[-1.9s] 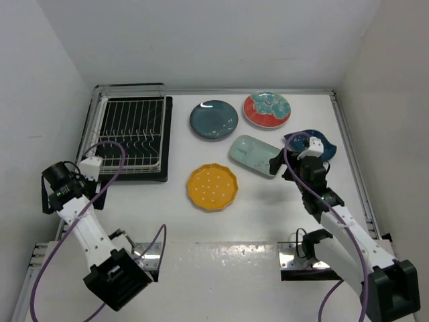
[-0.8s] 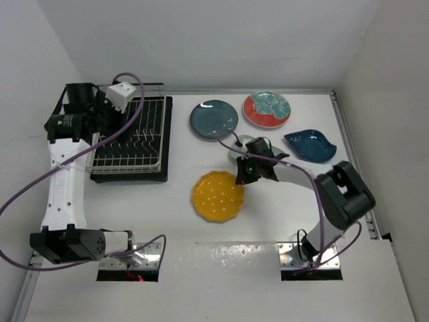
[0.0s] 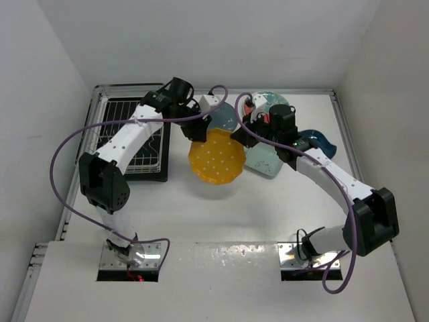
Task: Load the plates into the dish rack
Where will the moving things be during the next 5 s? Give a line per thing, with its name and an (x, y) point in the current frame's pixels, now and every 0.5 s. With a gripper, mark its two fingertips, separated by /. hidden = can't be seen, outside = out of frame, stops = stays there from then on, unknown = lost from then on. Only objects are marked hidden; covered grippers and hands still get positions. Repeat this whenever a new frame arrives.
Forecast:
yellow polka-dot plate: (217, 156) (209, 139) (140, 96) (97, 114) (92, 124) (96, 133) (99, 139) stops
dark blue leaf-shaped plate: (310, 146) (310, 146) (310, 146) (310, 146) (310, 146) (310, 146) (310, 146) (310, 146) (310, 146) (311, 141) (308, 134)
robot's left gripper: (205, 137)/(206, 140) (195, 120)/(195, 121) (109, 85)/(109, 85) (76, 105)/(77, 105) (69, 113)/(69, 113) (73, 121)/(74, 121) (76, 130)/(81, 130) (67, 114)/(88, 115) (72, 109)/(94, 112) (76, 108)/(98, 113) (109, 94)/(130, 104)
robot's right gripper: (232, 134)/(232, 134) (221, 122)/(238, 114) (229, 113)/(249, 109) (220, 105)/(240, 102) (218, 106)/(239, 104) (218, 107)/(239, 104) (222, 112)/(242, 111) (290, 127)/(308, 140) (323, 150)/(334, 165) (327, 149)/(327, 149) (333, 134)/(333, 134)

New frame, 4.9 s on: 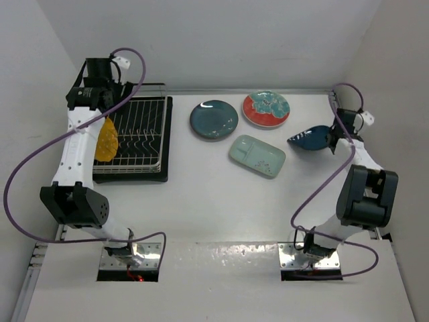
dark blue leaf-shaped plate: (312, 138) (287, 117) (212, 124) (192, 126) (154, 114) (115, 114) (106, 123) (111, 130) (117, 137) (120, 139) (121, 139)
robot's left gripper: (97, 98)/(119, 106) (148, 97)/(165, 109) (176, 107)/(190, 118) (179, 116)/(179, 116) (140, 103)/(140, 103) (84, 99)/(84, 99) (87, 111)/(87, 111) (98, 122)/(98, 122) (107, 133)/(108, 133) (103, 132)/(111, 134) (93, 113)/(114, 116)
robot's right gripper: (336, 140)/(336, 141) (308, 110)/(308, 110) (222, 105)/(222, 105) (211, 110)/(211, 110) (198, 88)/(209, 88) (197, 103)/(210, 103) (214, 110)/(230, 108) (218, 110)/(233, 110) (222, 110)/(237, 110) (224, 109)/(240, 109) (263, 126)/(282, 134)

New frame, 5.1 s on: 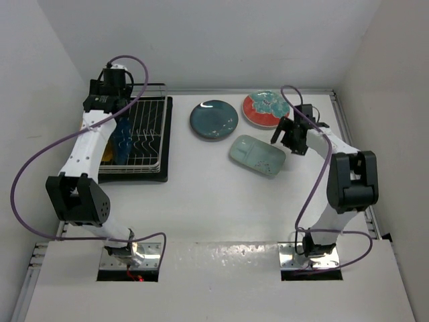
pale green rectangular plate: (257, 156) (253, 155) (252, 154) (202, 152) (204, 146) (160, 120) (127, 117) (125, 121) (128, 126) (128, 130) (129, 134)
robot's left gripper: (94, 108)/(115, 112) (105, 111)/(126, 116) (142, 110)/(161, 124) (187, 123)/(197, 138) (193, 137)/(193, 137) (147, 114)/(147, 114) (112, 110)/(112, 110) (117, 111)/(117, 111) (119, 123)/(119, 123) (117, 124)/(117, 124) (120, 128)/(120, 128)
robot's right gripper: (272, 142)/(290, 151) (276, 158)/(276, 159) (272, 141)/(272, 141) (220, 127)/(220, 127) (216, 118)/(216, 118) (207, 112)/(219, 105) (207, 113)/(220, 108) (208, 115)/(221, 110) (208, 116)/(222, 112) stops

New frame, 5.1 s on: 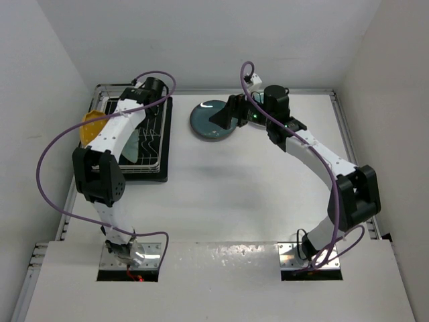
round dark teal plate: (214, 119) (214, 119) (215, 122) (217, 126) (219, 130) (204, 125) (178, 115) (153, 104) (139, 112) (134, 118) (141, 128)
robot's left gripper: (121, 128)/(121, 128) (126, 129)/(127, 129) (118, 117)/(130, 122) (121, 106)/(139, 111) (149, 103)/(167, 114) (178, 122)/(192, 131) (183, 123)/(183, 123) (140, 110)/(140, 110) (116, 112)/(116, 112) (120, 121)/(121, 121) (127, 132)/(128, 132)
robot's right gripper: (210, 118)/(224, 113) (217, 120)/(233, 118) (225, 122)/(243, 128) (227, 124)/(231, 126) (236, 130)/(236, 130) (229, 122)/(229, 122) (227, 116)/(229, 116) (220, 114)/(230, 119) (220, 119)/(232, 123) stops

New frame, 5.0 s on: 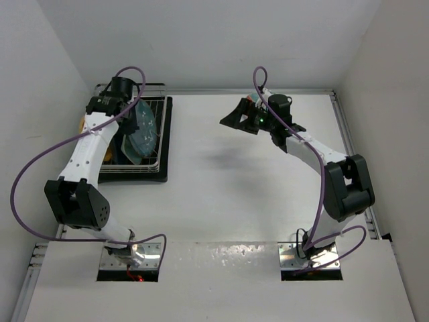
round dark teal plate: (141, 128) (132, 115) (133, 113) (139, 122) (143, 130) stops
red and teal floral plate: (266, 109) (266, 109) (266, 109) (266, 109) (266, 109) (266, 109) (262, 105) (261, 113) (236, 137) (219, 144) (212, 139)
robot's left gripper: (127, 132)/(128, 132) (117, 118)/(118, 118) (117, 116)/(118, 116) (126, 122)/(127, 122) (127, 132)/(130, 132) (116, 123)/(131, 124) (118, 108)/(135, 112) (143, 100)/(162, 108) (179, 111)/(194, 120) (191, 127)/(203, 134) (190, 134)/(190, 134)
robot's right gripper: (221, 121)/(235, 126) (222, 122)/(235, 126) (223, 121)/(237, 126) (224, 121)/(237, 126) (231, 120)/(246, 127) (272, 119)/(283, 131) (277, 118)/(278, 120) (277, 118)/(277, 118) (258, 138)/(258, 138) (243, 138)/(243, 138) (235, 131)/(235, 132)

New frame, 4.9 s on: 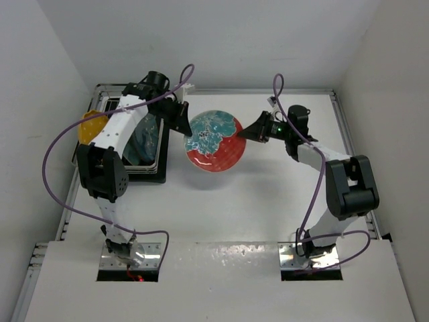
red and teal floral plate: (215, 141) (201, 131) (163, 113) (142, 97) (110, 90) (89, 112) (87, 120) (93, 130) (101, 138) (102, 138) (103, 134)
robot's left gripper: (192, 135)/(192, 135) (181, 122)/(181, 122) (147, 100)/(147, 100) (127, 78)/(128, 79) (81, 66)/(81, 66) (77, 89)/(77, 89) (79, 98)/(80, 98) (85, 109)/(85, 109) (89, 119)/(89, 120) (89, 121)/(91, 122) (77, 113)/(91, 116)
robot's right gripper: (237, 134)/(238, 134) (229, 117)/(235, 124) (229, 118)/(239, 125) (230, 119)/(240, 126) (228, 110)/(237, 117) (222, 110)/(231, 118) stops

